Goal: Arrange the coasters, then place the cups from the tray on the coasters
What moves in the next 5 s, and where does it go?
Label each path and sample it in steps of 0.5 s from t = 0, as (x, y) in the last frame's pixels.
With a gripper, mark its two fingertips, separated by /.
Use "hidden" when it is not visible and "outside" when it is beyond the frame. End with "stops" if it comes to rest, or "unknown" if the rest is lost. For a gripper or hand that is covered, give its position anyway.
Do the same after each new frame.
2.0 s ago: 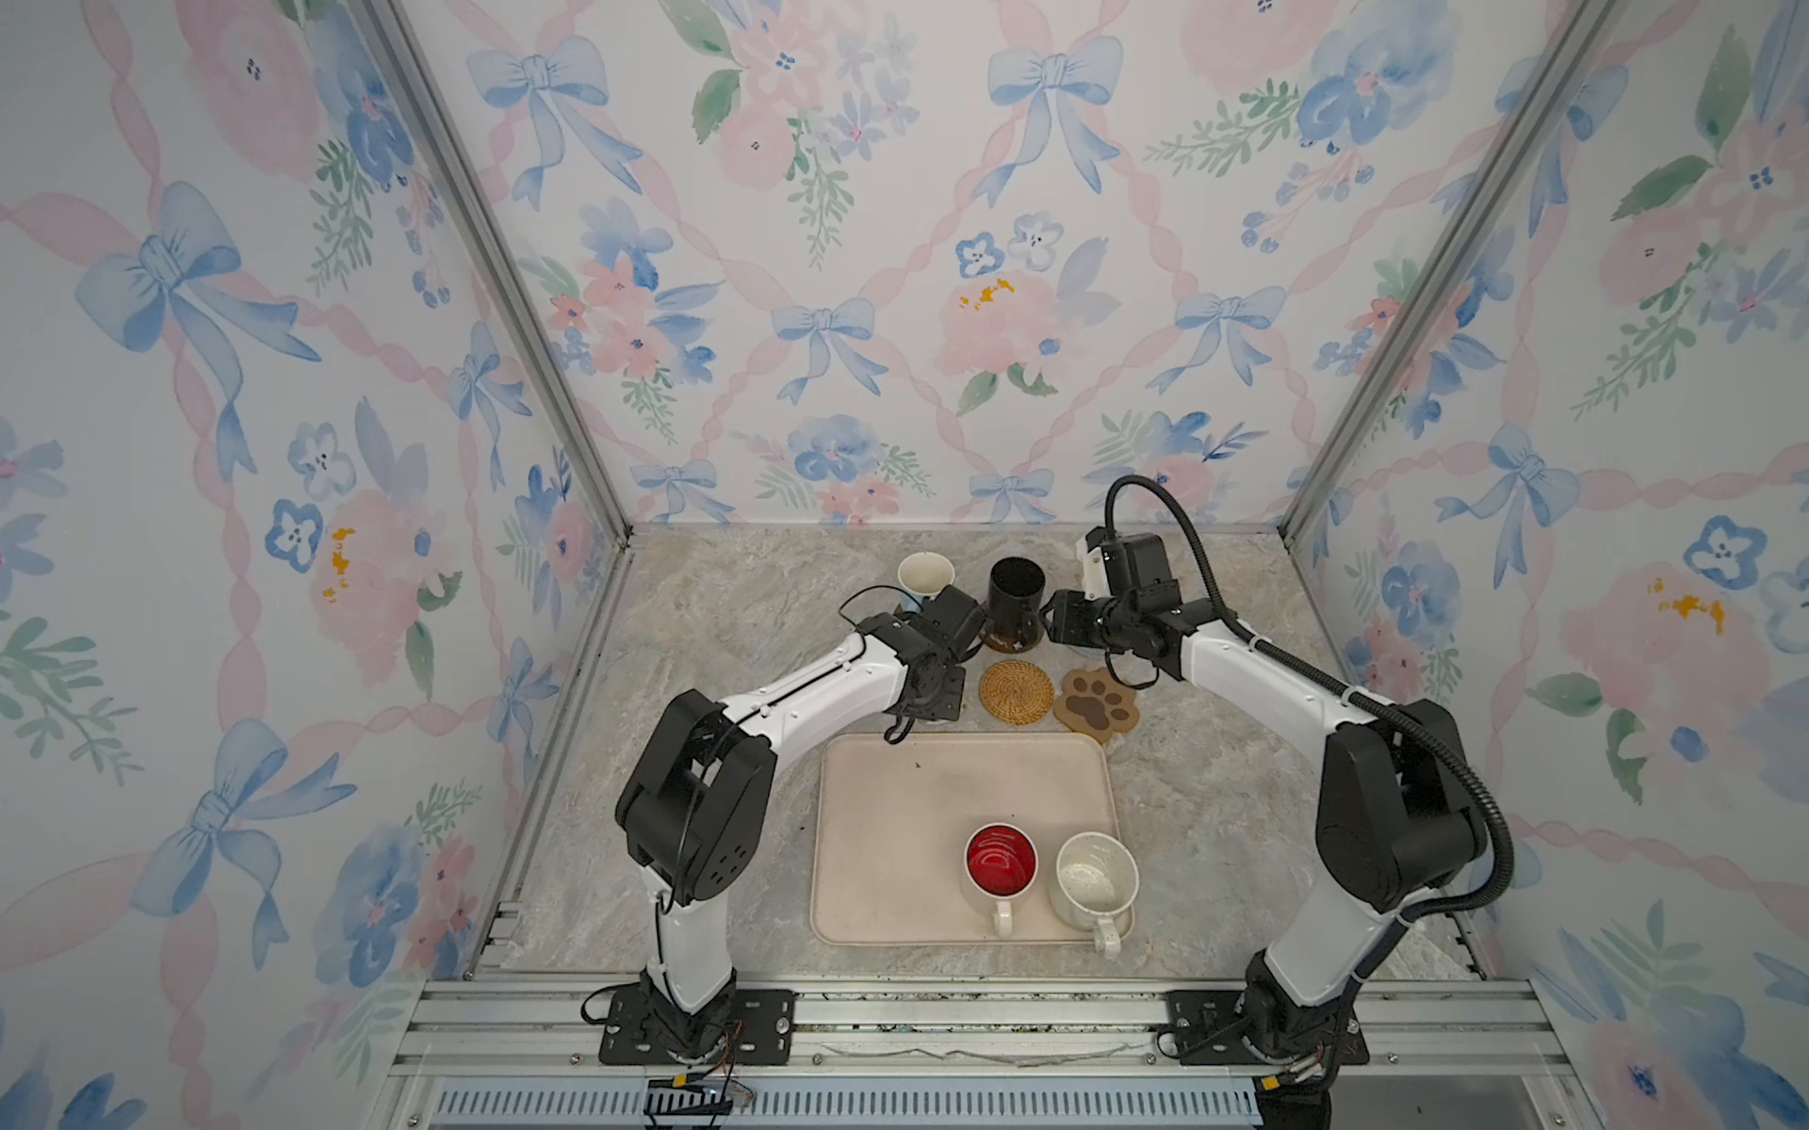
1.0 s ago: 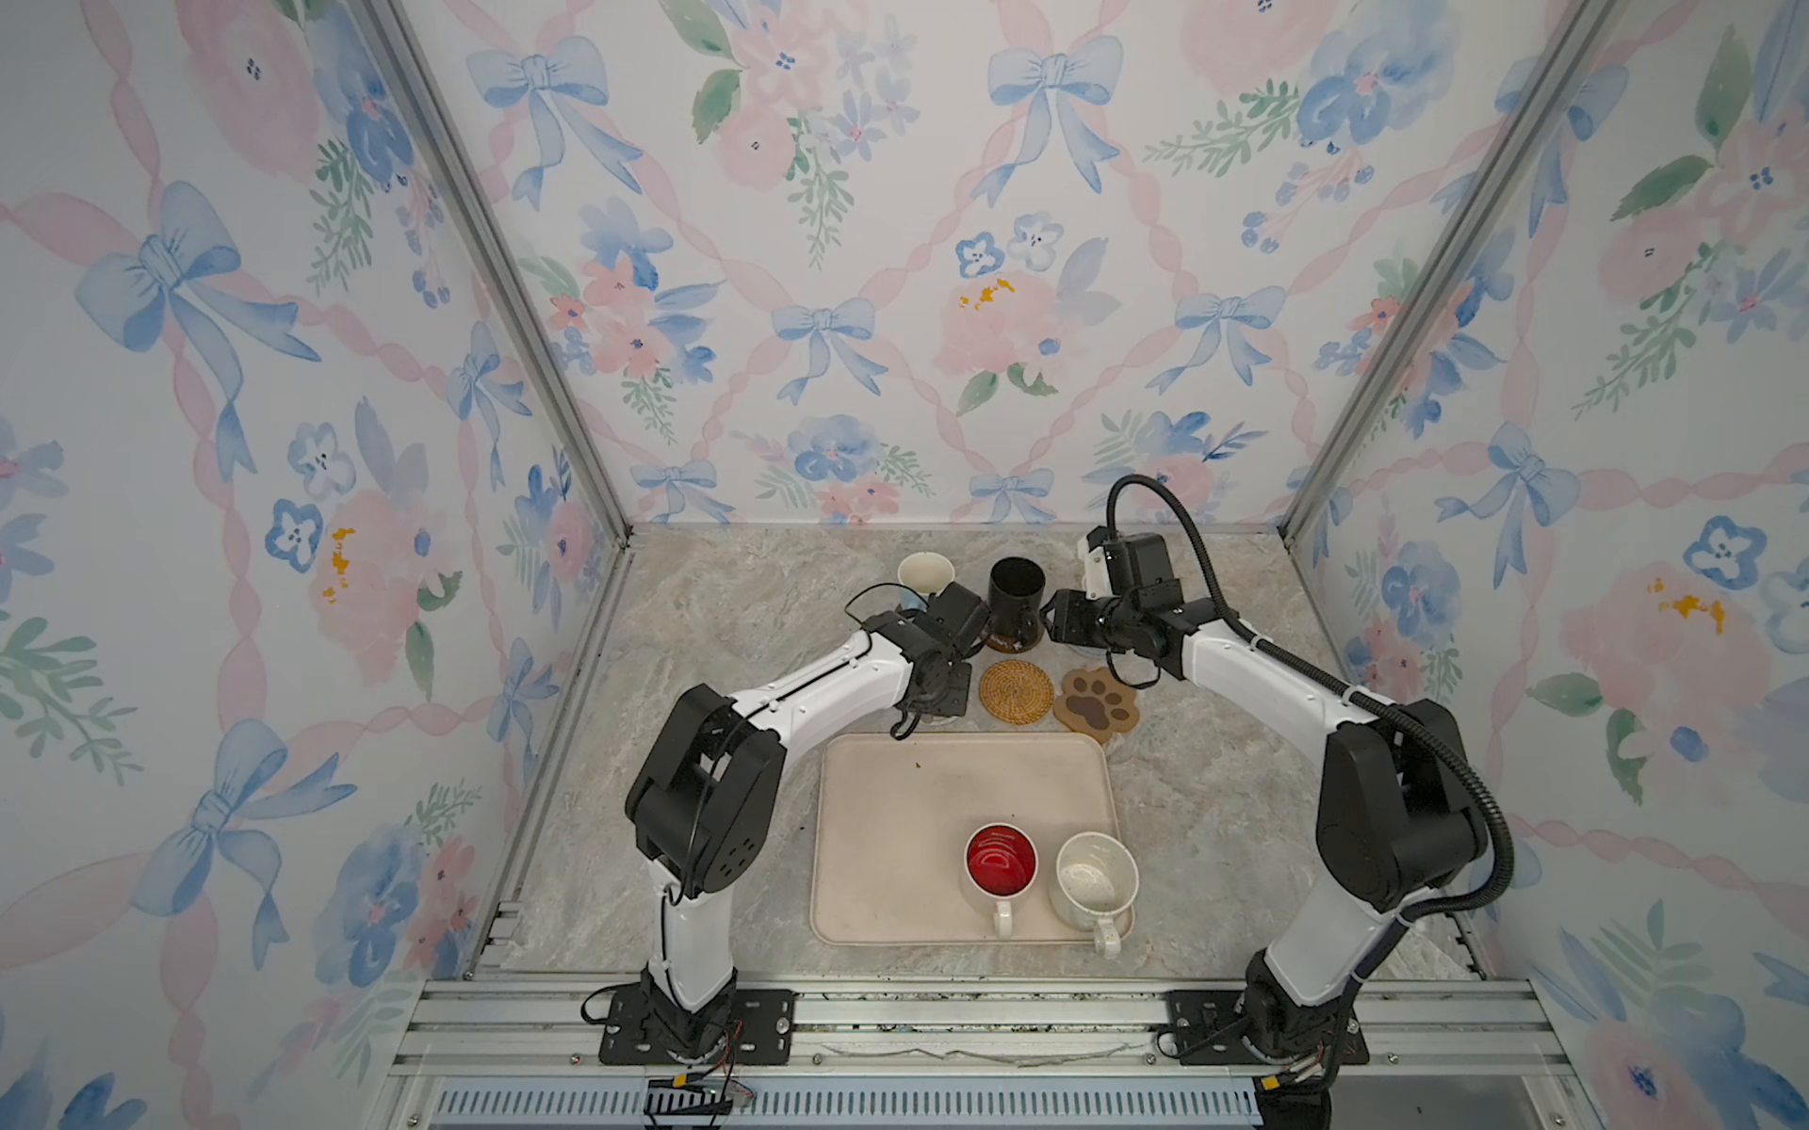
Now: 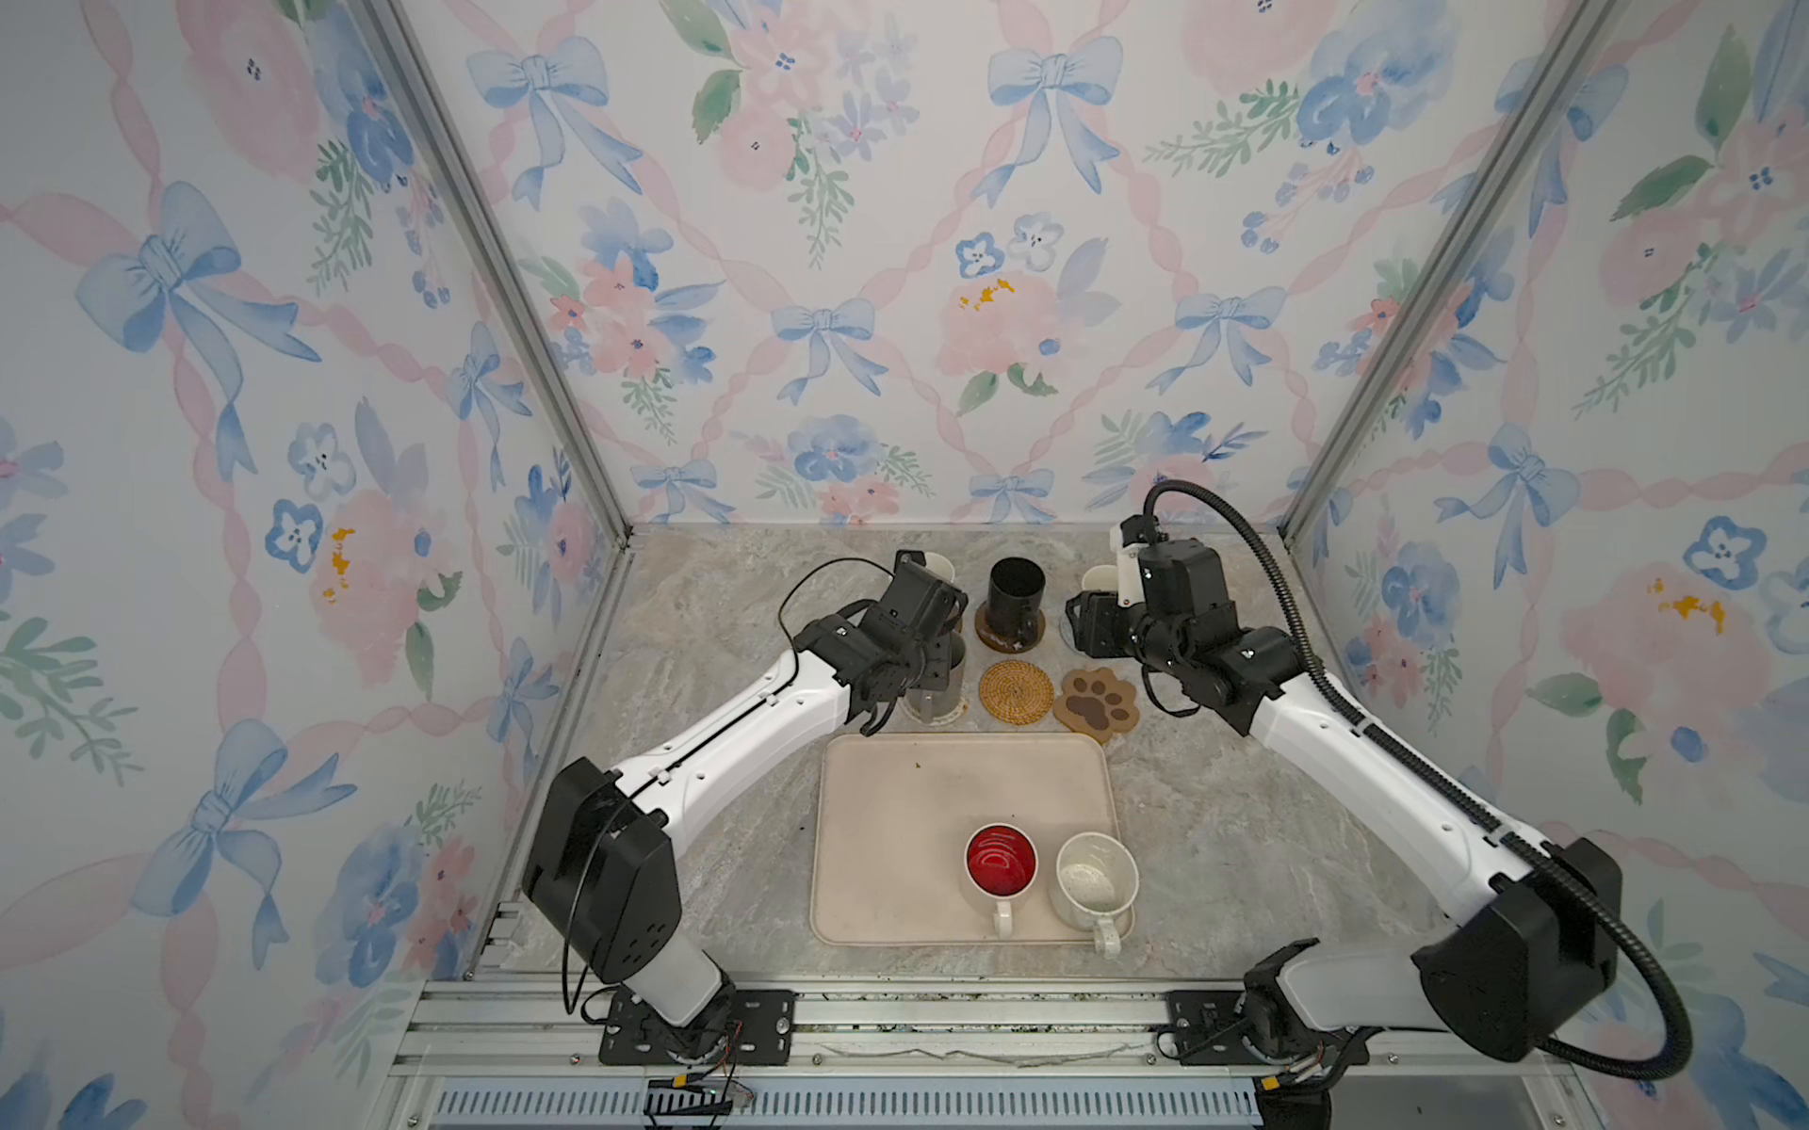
white speckled mug: (1097, 881) (1097, 881) (1097, 881) (1097, 881) (1097, 881) (1097, 881) (1097, 881) (1097, 881) (1097, 881) (1099, 872) (1093, 830)
robot's left gripper: (907, 651)/(932, 653) (900, 647)/(931, 650) (907, 658)/(938, 662) (907, 664)/(939, 669) (908, 675)/(940, 680) (913, 679)/(945, 684) (915, 686)/(947, 692) stops
robot's right gripper: (1066, 607)/(1106, 606) (1073, 710)/(1122, 695) (1069, 824)/(1118, 806) (1066, 873)/(1116, 853) (1093, 886)/(1140, 874) (1098, 910)/(1142, 896) (1104, 935)/(1147, 919) (1100, 934)/(1136, 922) (1095, 930)/(1130, 921) (1104, 922)/(1115, 919) (1096, 884)/(1107, 881)

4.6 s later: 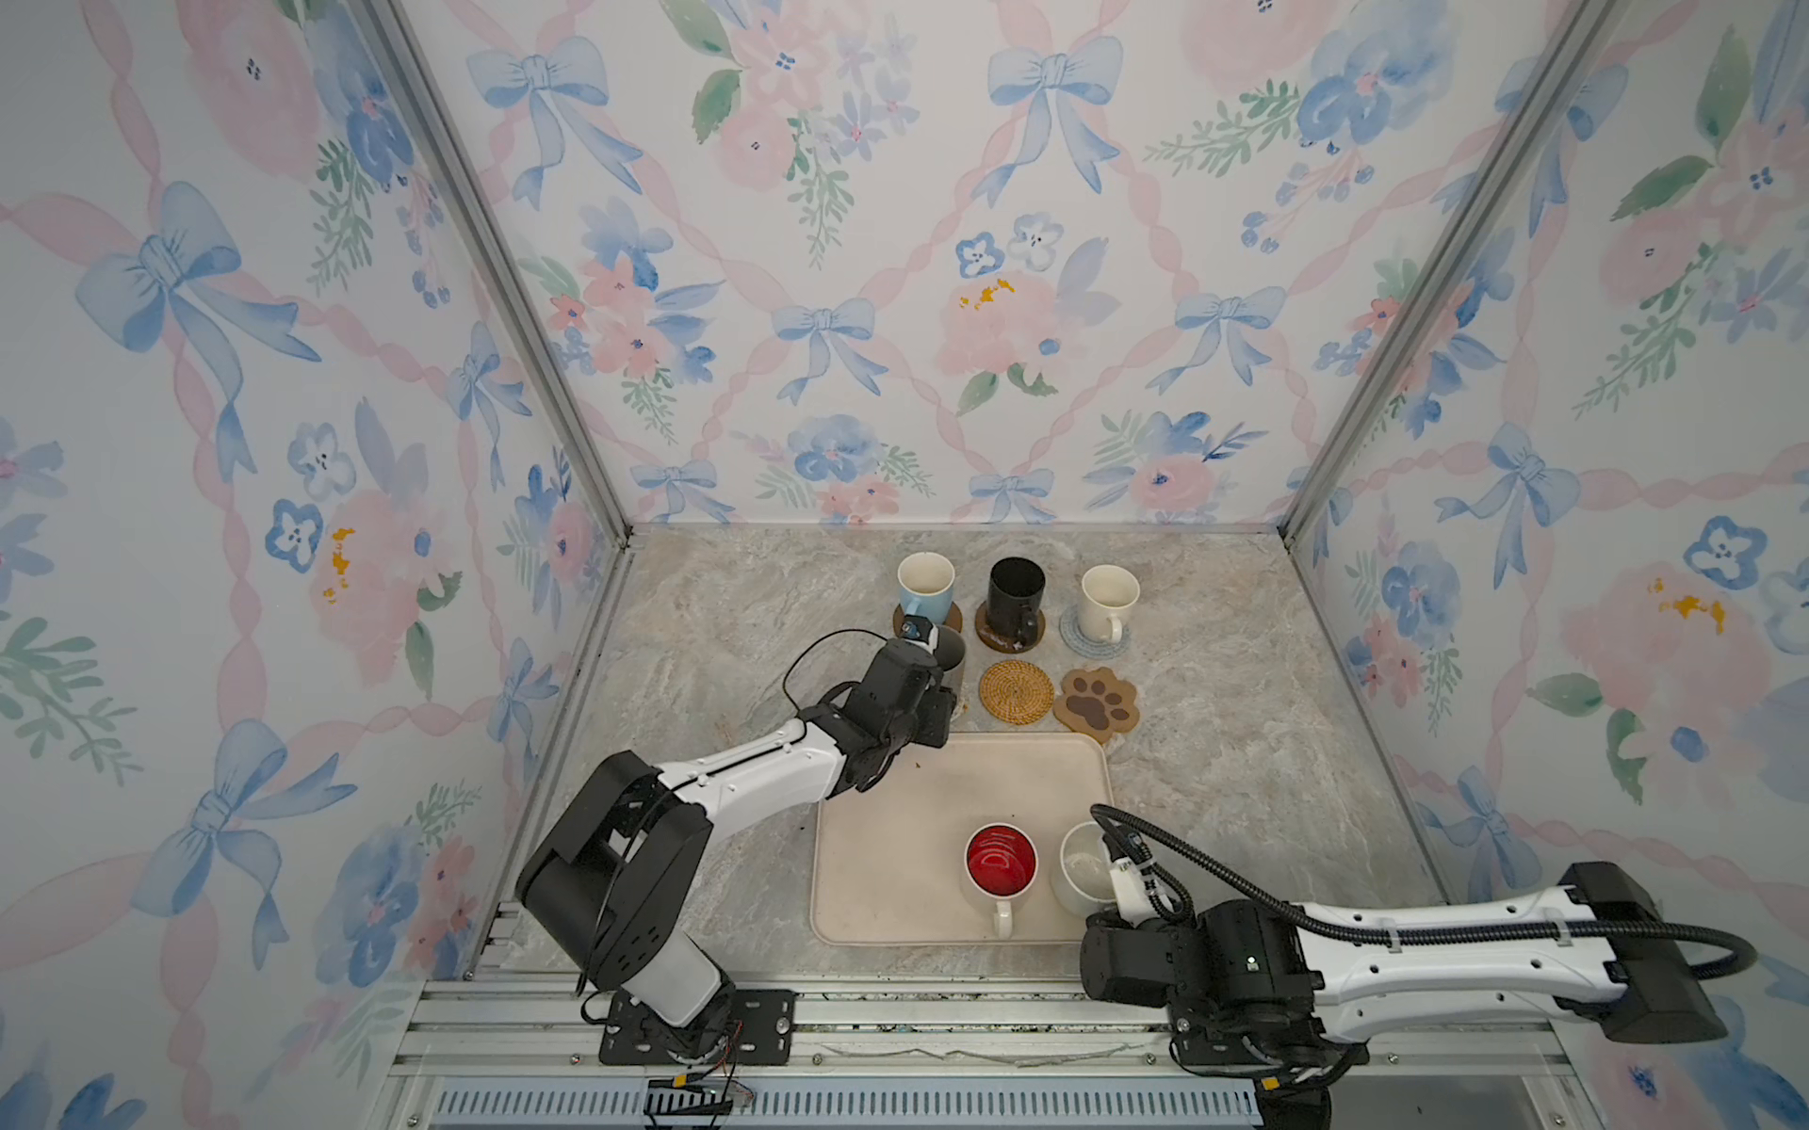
white speckled mug: (1100, 870) (1092, 820) (1084, 770) (1094, 724) (1110, 691) stops
robot's right gripper: (1103, 920)/(1114, 917) (1090, 871)/(1102, 868) (1088, 818)/(1098, 816) (1100, 764)/(1110, 763) (1115, 727)/(1125, 727) (1117, 709)/(1127, 709) (1111, 707)/(1121, 707) (1110, 710)/(1119, 710) (1109, 713)/(1119, 712) (1108, 714)/(1120, 714) (1106, 706)/(1137, 706)

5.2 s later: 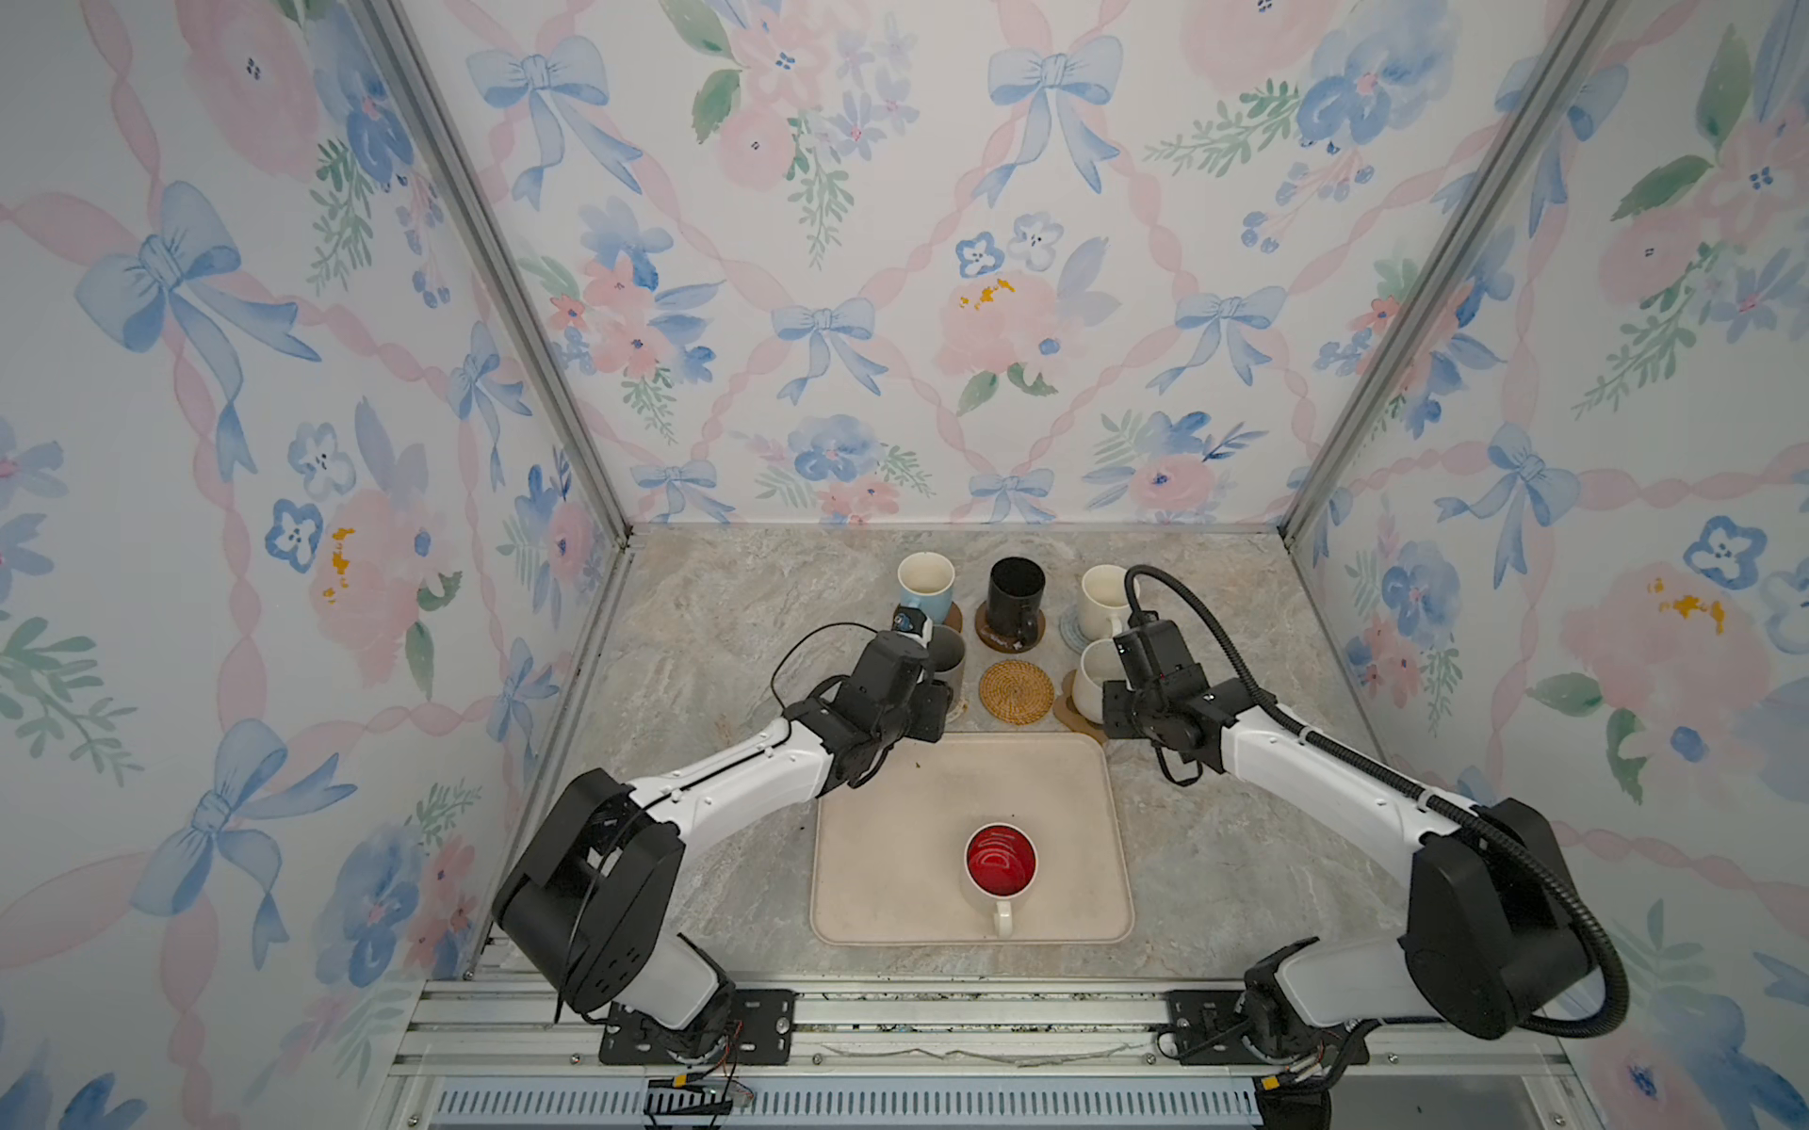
robot's left gripper: (917, 689)/(948, 694) (912, 697)/(943, 703) (943, 786)/(971, 801) (957, 904)/(985, 926) (980, 923)/(1012, 944) (993, 924)/(1029, 942) (980, 904)/(1014, 916) (969, 882)/(997, 890) (968, 881)/(992, 889) (975, 878)/(988, 883) (979, 869)/(982, 870)
robot's right gripper: (1108, 704)/(1142, 704) (1089, 729)/(1132, 721) (1090, 738)/(1135, 730) (1085, 748)/(1129, 739) (1084, 756)/(1127, 749) (1103, 768)/(1146, 763) stops

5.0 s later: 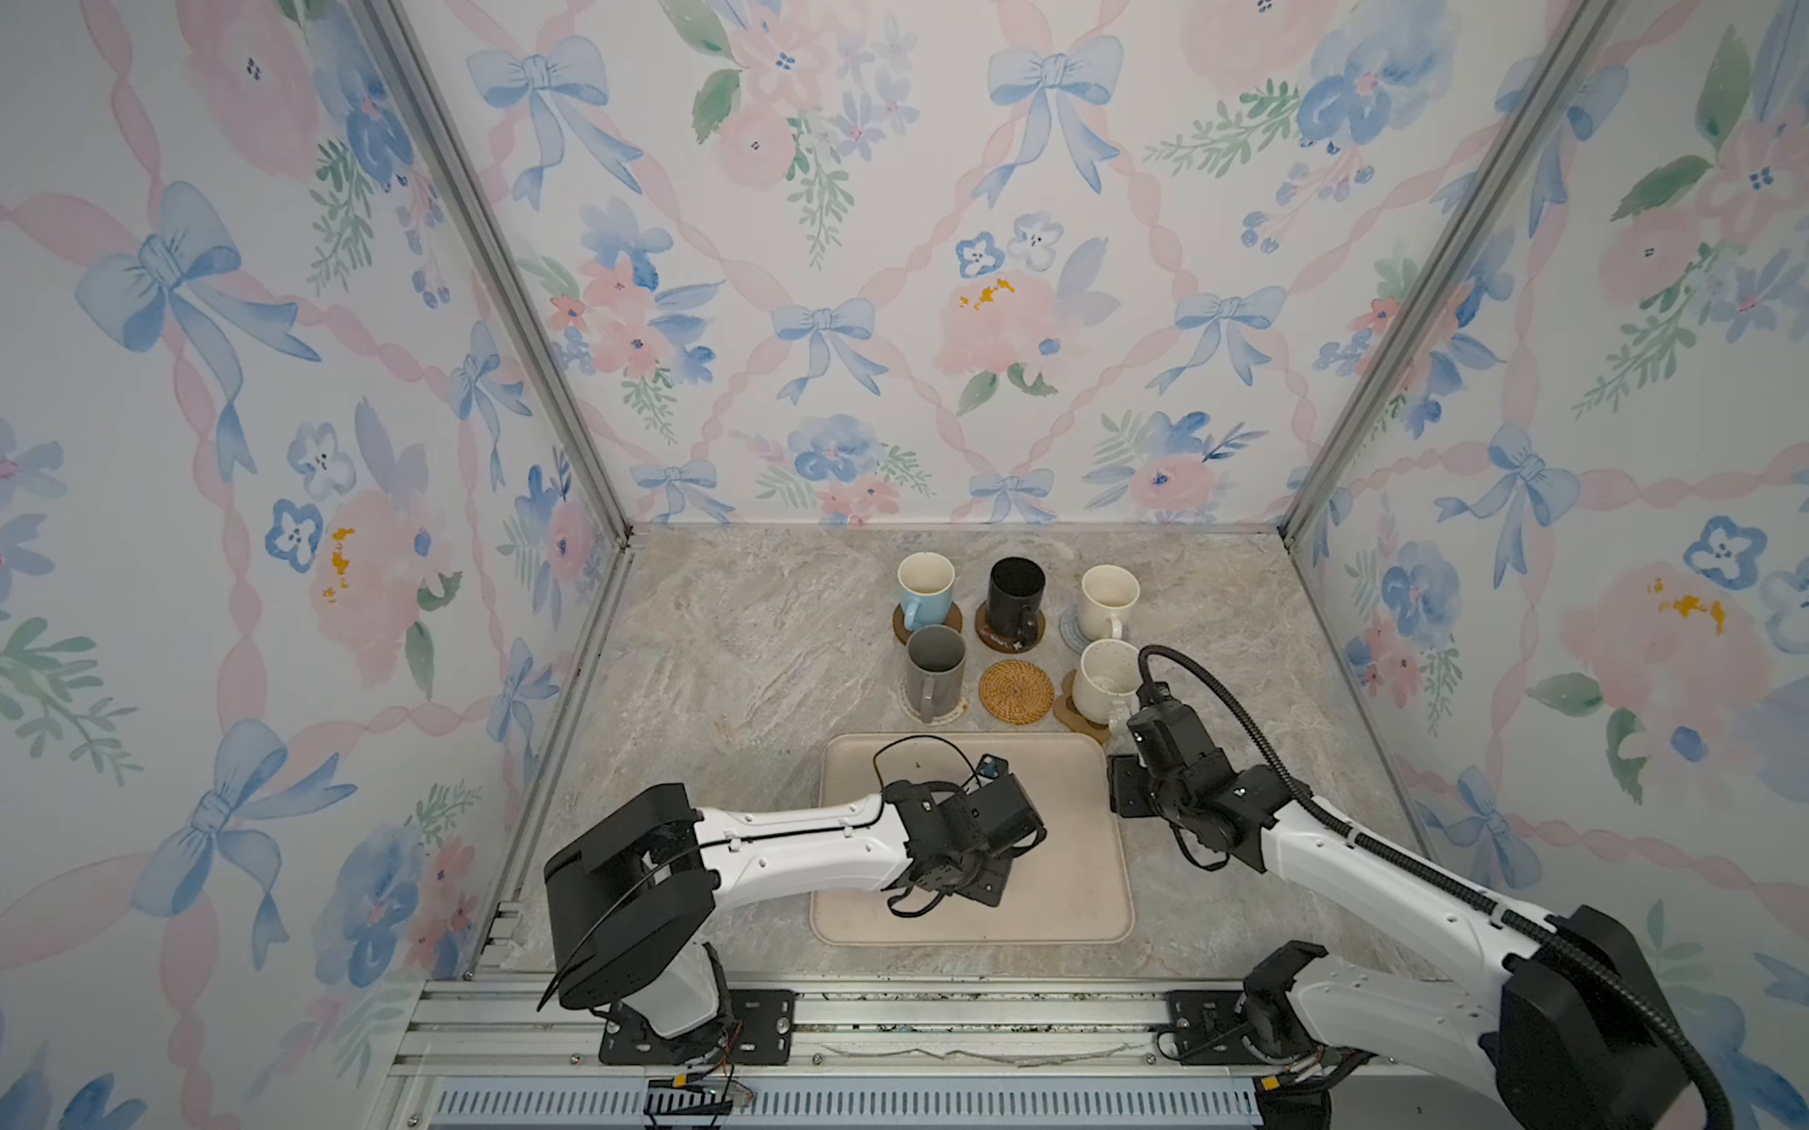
robot's left gripper: (979, 869)/(982, 870) (994, 836)/(997, 837) (1004, 783)/(1008, 784) (1012, 734)/(1015, 735) (1017, 721)/(1019, 722) (1010, 714)/(1013, 714) (1012, 716)/(1014, 717) (1007, 712)/(1023, 716) (1004, 702)/(1032, 709) (963, 641)/(1010, 653) (821, 632)/(892, 632)
robot's right gripper: (1109, 773)/(1153, 771) (1102, 747)/(1146, 746) (1108, 691)/(1153, 694) (1120, 653)/(1165, 659) (1129, 648)/(1173, 656) (1125, 652)/(1169, 660) (1128, 651)/(1172, 660) (1130, 652)/(1174, 661) (1134, 653)/(1178, 663) (1185, 642)/(1238, 657) (1212, 649)/(1280, 672)

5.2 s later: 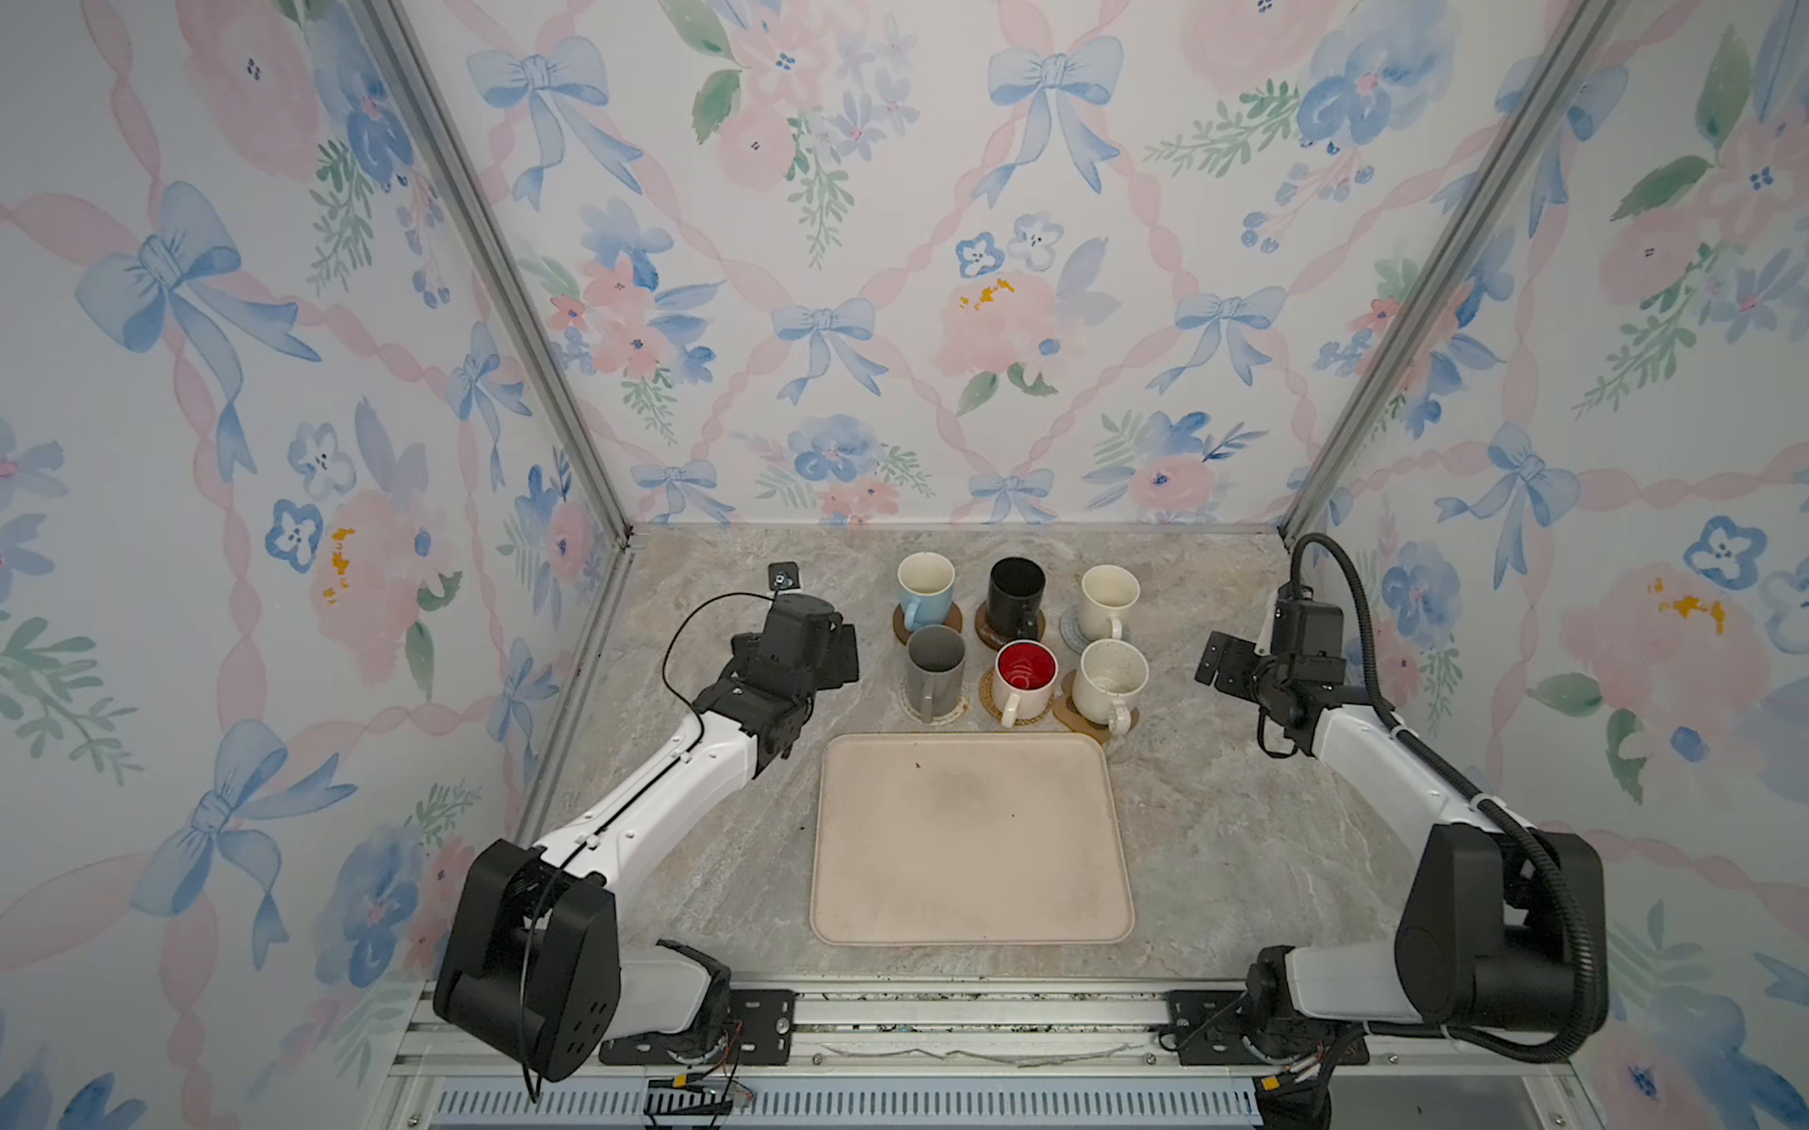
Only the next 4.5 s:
robot's left gripper: (770, 642)/(841, 634) (699, 681)/(766, 662) (676, 696)/(740, 676) (678, 683)/(743, 667) (679, 691)/(745, 677) (686, 694)/(753, 685) (689, 695)/(758, 690) (677, 699)/(747, 689) (675, 718)/(746, 707) (675, 717)/(745, 707)
robot's right gripper: (1208, 652)/(1274, 673) (1197, 659)/(1262, 676) (1193, 660)/(1257, 676) (1175, 662)/(1240, 673) (1165, 667)/(1230, 673) stops

